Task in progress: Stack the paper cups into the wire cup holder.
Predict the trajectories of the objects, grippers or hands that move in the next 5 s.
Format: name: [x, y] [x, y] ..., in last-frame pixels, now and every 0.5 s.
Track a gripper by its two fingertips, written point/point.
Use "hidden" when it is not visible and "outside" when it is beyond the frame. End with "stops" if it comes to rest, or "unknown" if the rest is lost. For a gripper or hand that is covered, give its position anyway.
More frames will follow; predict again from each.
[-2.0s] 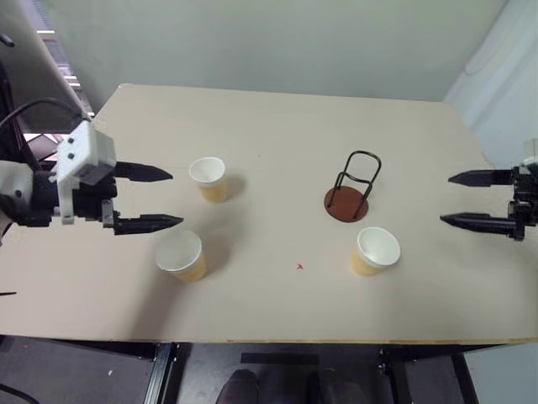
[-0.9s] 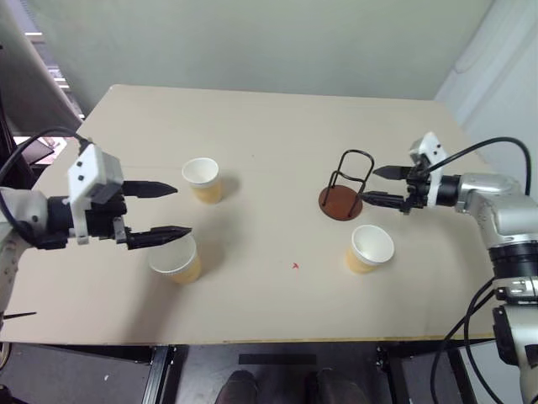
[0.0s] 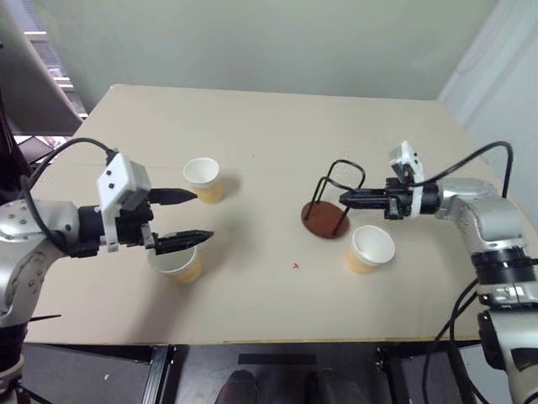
wire cup holder with wooden base: [330, 202] [298, 264] stops
tan paper cup: [369, 248] [365, 247] [365, 247] [365, 247] [365, 247] [364, 248] [362, 238] [351, 200] [314, 229] [300, 255] [295, 260]
left gripper: [198, 196]/[214, 233] [219, 211]/[230, 252] [222, 241]/[224, 285] [228, 243]/[228, 289] [234, 246]/[232, 292] [233, 240]/[233, 286] [225, 214]/[230, 262] [214, 221]/[223, 268] [210, 227]/[220, 274] [205, 229]/[216, 274] [185, 241]/[193, 285]
right gripper: [340, 197]/[339, 200] [308, 263]/[310, 271] [308, 265]/[309, 274] [334, 256]/[340, 280] [360, 248]/[370, 286] [362, 252]/[366, 275] [374, 240]/[364, 256] [377, 198]/[358, 220] [331, 229]/[320, 248] [324, 206]/[334, 251] [383, 178]/[389, 230]

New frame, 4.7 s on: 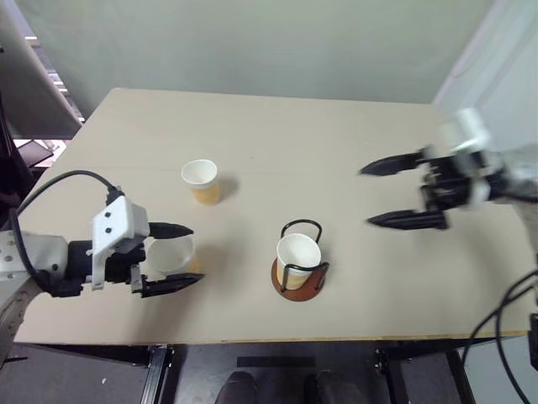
tan paper cup: [297, 260] [294, 261] [293, 261] [296, 261] [298, 261] [299, 262] [302, 263] [305, 263] stops
tan paper cup: [173, 258] [167, 259] [180, 242] [220, 196] [263, 172] [295, 214] [299, 229] [305, 242] [305, 249] [308, 257] [309, 258]
left gripper: [194, 232]/[204, 275] [179, 248]/[186, 291] [182, 239]/[192, 280] [211, 196]/[234, 230] [247, 173]/[275, 202] [285, 214]/[294, 243] [294, 230]/[290, 253] [309, 237]/[283, 264] [322, 233]/[283, 274] [290, 202]/[265, 243] [222, 157]/[222, 192]
right gripper: [359, 172]/[366, 221] [398, 182]/[405, 236] [420, 189]/[426, 246] [413, 191]/[419, 247] [409, 193]/[413, 249] [413, 194]/[412, 251] [414, 194]/[411, 250] [415, 192]/[411, 247] [414, 191]/[410, 245] [411, 190]/[408, 244] [409, 192]/[406, 245]

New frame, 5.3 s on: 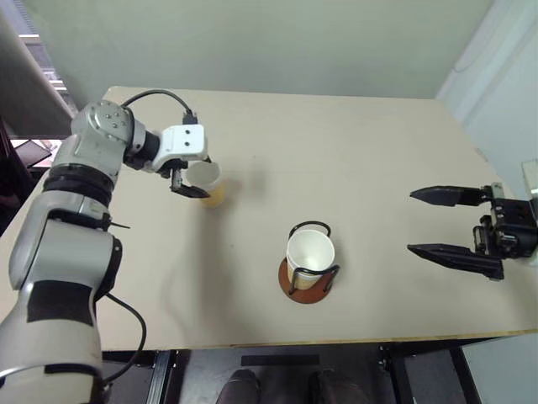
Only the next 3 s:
tan paper cup: [206, 184] [211, 180] [237, 176] [278, 205] [310, 229] [311, 251] [305, 249]
left gripper: [212, 163]/[210, 196] [217, 173]/[218, 190] [237, 178]/[241, 186] [273, 207]/[275, 216] [302, 231]/[301, 242] [319, 222]/[284, 258] [189, 163]/[198, 198]
right gripper: [409, 194]/[407, 247] [416, 193]/[412, 246] [421, 193]/[416, 245] [425, 198]/[419, 252] [429, 203]/[423, 258] [429, 200]/[423, 254] [437, 191]/[430, 230]

